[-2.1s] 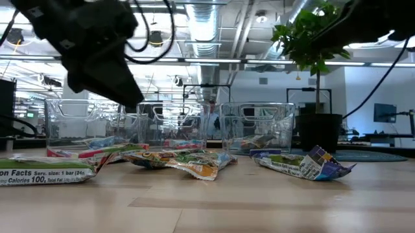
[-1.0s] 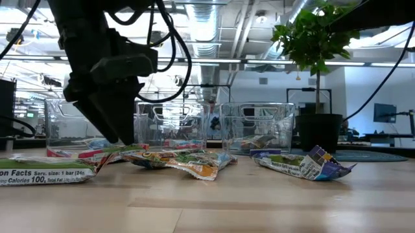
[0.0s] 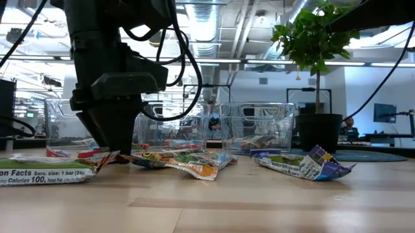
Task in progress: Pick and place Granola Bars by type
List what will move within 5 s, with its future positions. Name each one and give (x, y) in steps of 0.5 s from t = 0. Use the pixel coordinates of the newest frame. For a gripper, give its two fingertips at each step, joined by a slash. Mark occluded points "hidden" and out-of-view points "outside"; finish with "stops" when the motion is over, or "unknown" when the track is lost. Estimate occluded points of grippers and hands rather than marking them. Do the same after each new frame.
red granola bar: (98, 153) (100, 153) (102, 151) (123, 129) (175, 80) (179, 86) (174, 100) (171, 110) (169, 121) (165, 135) (163, 143)
robot's left gripper: (111, 164)/(122, 170) (112, 165)/(120, 169) (120, 165)/(124, 169) (138, 139)/(141, 142) (186, 73)/(192, 77) (185, 88)/(191, 90) (180, 98)/(186, 99) (178, 109)/(185, 110) (173, 115)/(180, 117) (171, 114)/(182, 117) (174, 94)/(181, 96)
robot's right gripper: (330, 28)/(326, 30) (330, 28)/(326, 30) (331, 29)/(326, 30) (331, 29)/(326, 30) (331, 29)/(326, 30) (334, 32)/(327, 33) (334, 36)/(328, 36) stops

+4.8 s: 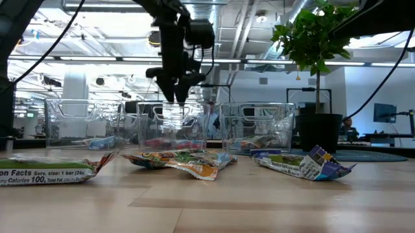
orange and white granola bar: (203, 164) (203, 164) (203, 164) (203, 164) (203, 164) (203, 164) (205, 164) (217, 161) (230, 156) (235, 134) (240, 113)
purple granola bar: (303, 164) (303, 164) (303, 164) (303, 164) (303, 164) (303, 164) (303, 164) (307, 165) (313, 165) stops
robot's left gripper: (173, 105)/(181, 108) (160, 82)/(165, 84) (129, 78)/(127, 85) (80, 94)/(75, 105) (99, 58)/(104, 68) (104, 55)/(107, 66) stops
robot's right gripper: (334, 36)/(328, 36) (339, 36)/(330, 38) (344, 42)/(323, 41) (308, 54)/(274, 52) (231, 119)/(205, 110) (224, 144)/(201, 132) (225, 161)/(202, 149) (236, 167)/(218, 160) (237, 164)/(225, 159) (243, 160)/(230, 156) (239, 117)/(230, 113)

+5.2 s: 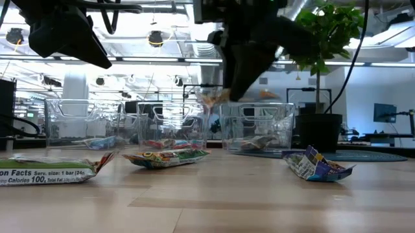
orange and white granola bar: (237, 96) (241, 74) (242, 80) (240, 100) (246, 116) (251, 119) (253, 138) stops
robot's left gripper: (105, 55)/(109, 66) (104, 56)/(108, 66) (103, 57)/(107, 68) (102, 60)/(105, 71) (100, 61)/(103, 72) (101, 60)/(104, 72) (102, 60)/(105, 71) (108, 57)/(112, 68) (114, 61)/(119, 72) (127, 66)/(134, 75) (130, 102)/(138, 110)
robot's right gripper: (236, 99)/(230, 96) (234, 75)/(231, 73) (239, 81)/(241, 80) (226, 92)/(230, 92) (239, 112)/(243, 110) (246, 120)/(250, 118) (246, 120)/(252, 117) (245, 68)/(248, 67) (266, 6)/(258, 9) (321, 28)/(307, 32) (348, 44)/(331, 46)

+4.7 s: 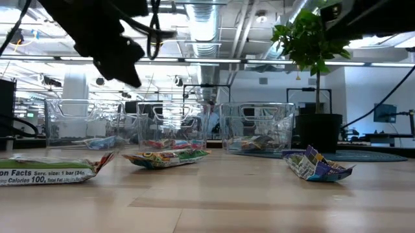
green and orange granola bar: (166, 158) (166, 158) (166, 158) (166, 158) (166, 158) (161, 158) (156, 158) stops
robot's left gripper: (130, 76)/(138, 85) (152, 118)/(159, 124) (163, 134)/(169, 135) (169, 133)/(176, 132) (168, 146)/(183, 144) (158, 150)/(173, 144) (77, 147)/(71, 127) (52, 150)/(29, 149) (51, 153)/(22, 151) (56, 151)/(22, 148) (44, 182)/outside
robot's right gripper: (344, 32)/(326, 35) (349, 45)/(333, 45) (357, 43)/(341, 43) (357, 43)/(341, 43) (358, 43)/(342, 43) (359, 47)/(342, 47) stops

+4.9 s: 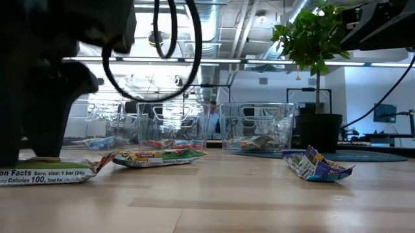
green and red granola bar: (47, 171) (47, 171) (47, 170) (52, 148) (82, 104) (144, 73) (171, 77) (175, 97) (181, 106) (185, 106) (186, 106)
robot's left gripper: (52, 162)/(9, 166) (24, 196)/outside (29, 193)/outside (24, 168)/(1, 173) (85, 100)/(72, 99) (156, 72)/(154, 77) (175, 75)/(177, 80) (170, 100)/(173, 104) (177, 107)/(181, 110) (184, 106)/(187, 110) (185, 109)/(188, 112)
robot's right gripper: (359, 47)/(342, 47) (350, 52)/(336, 52) (343, 60)/(330, 60) stops

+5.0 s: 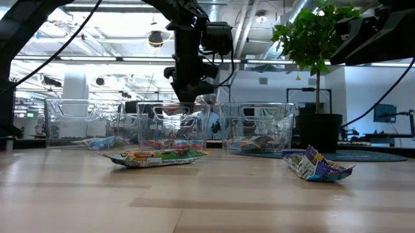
green and red granola bar: (186, 106) (186, 106) (186, 106) (185, 106) (187, 110) (192, 120) (196, 128) (196, 129) stops
robot's left gripper: (185, 109)/(188, 112) (189, 109)/(191, 112) (189, 109)/(191, 112) (184, 104)/(186, 108) (185, 110)/(188, 113) (187, 110)/(190, 113) (186, 110)/(190, 114) (181, 88)/(184, 91) (178, 49)/(179, 48) outside outside
robot's right gripper: (344, 63)/(331, 62) (344, 63)/(331, 62) (344, 63)/(331, 62) (344, 63)/(331, 62) (344, 63)/(331, 62) (344, 63)/(331, 62) (344, 63)/(331, 62) (344, 63)/(331, 62) (360, 53)/(342, 55) (379, 78)/(353, 79) (345, 148)/(325, 143)

